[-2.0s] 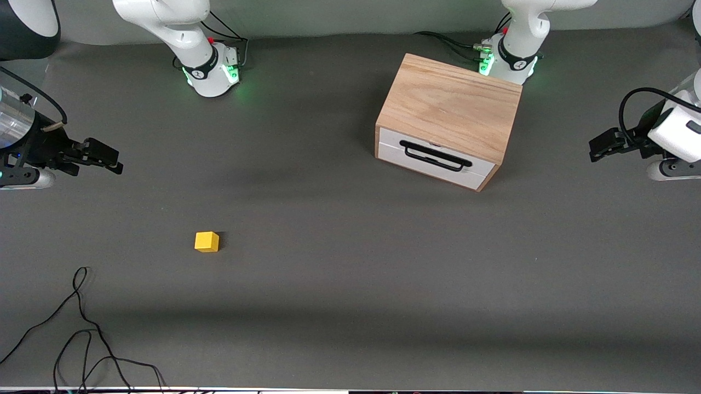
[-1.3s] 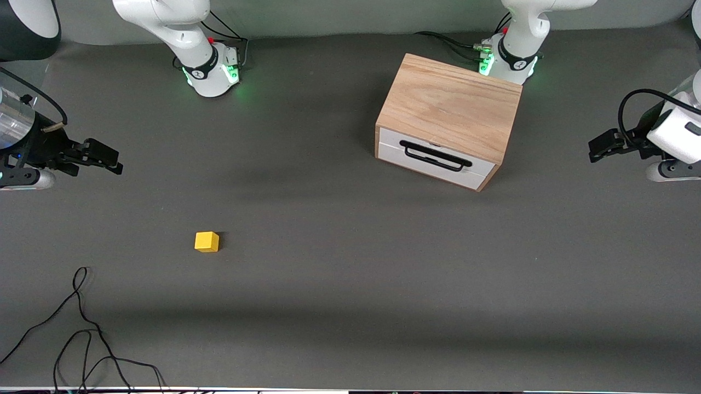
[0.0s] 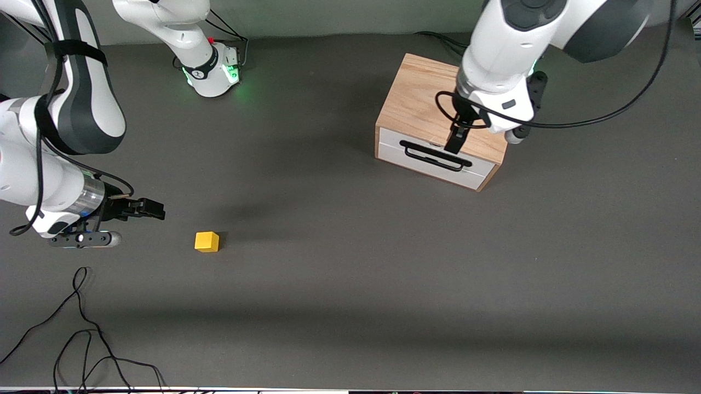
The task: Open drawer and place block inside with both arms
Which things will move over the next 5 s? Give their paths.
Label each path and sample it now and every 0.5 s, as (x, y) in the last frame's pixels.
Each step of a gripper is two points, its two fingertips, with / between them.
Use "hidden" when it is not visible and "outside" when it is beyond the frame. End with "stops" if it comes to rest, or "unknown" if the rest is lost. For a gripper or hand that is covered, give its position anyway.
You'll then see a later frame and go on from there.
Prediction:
white-fronted wooden drawer: (442, 134) (442, 134) (442, 134) (442, 134) (442, 134) (442, 134) (442, 135) (440, 140) (436, 152) (432, 164) (428, 176)
robot's left gripper: (451, 147)/(465, 110) (443, 157)/(454, 120) (436, 185)/(446, 152) (432, 191)/(442, 160) (428, 188)/(437, 158) (427, 191)/(437, 162) (426, 195)/(436, 165) (423, 204)/(434, 174) (418, 221)/(428, 191) (414, 235)/(424, 205) (407, 251)/(418, 222)
robot's right gripper: (128, 217)/(162, 216) (150, 230)/(182, 229) (173, 243)/(201, 243) (193, 243)/(220, 242) (194, 243)/(221, 243) (195, 244)/(222, 244) (197, 244)/(224, 244) (198, 244)/(223, 245) stops

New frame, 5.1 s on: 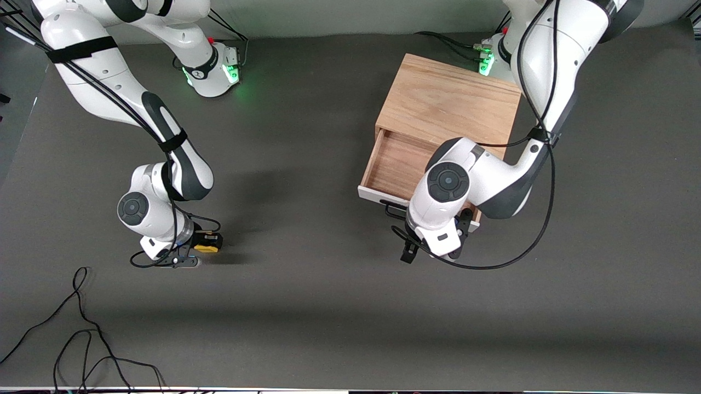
yellow block: (207, 241) (200, 239) (186, 222) (232, 187) (342, 163) (394, 167) (405, 172) stops
robot's left gripper: (407, 254)/(418, 225) (427, 280)/(441, 248) (501, 252)/(527, 220) (590, 200)/(632, 181) (605, 168)/(654, 163) (602, 148)/(652, 145) (617, 152)/(666, 148) (613, 155)/(662, 152) (605, 157)/(654, 155) stops
robot's right gripper: (202, 246)/(218, 246) (198, 245)/(215, 244) (167, 228)/(188, 228) (222, 184)/(245, 187) (334, 165)/(357, 169) (387, 171)/(407, 175) (397, 172)/(415, 177) (395, 173)/(412, 180) (392, 167)/(421, 178) (383, 171)/(414, 184) (301, 192)/(337, 205)

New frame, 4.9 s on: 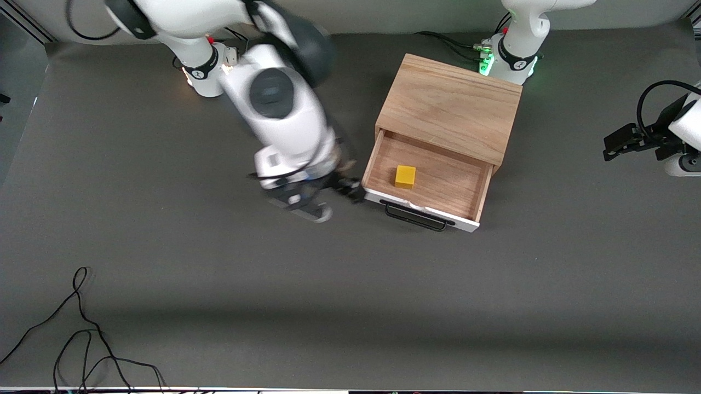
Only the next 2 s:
robot's right gripper: (319, 186)/(353, 200) (182, 207)/(216, 220) (96, 204)/(132, 212) (89, 201)/(127, 205) (88, 194)/(127, 196)

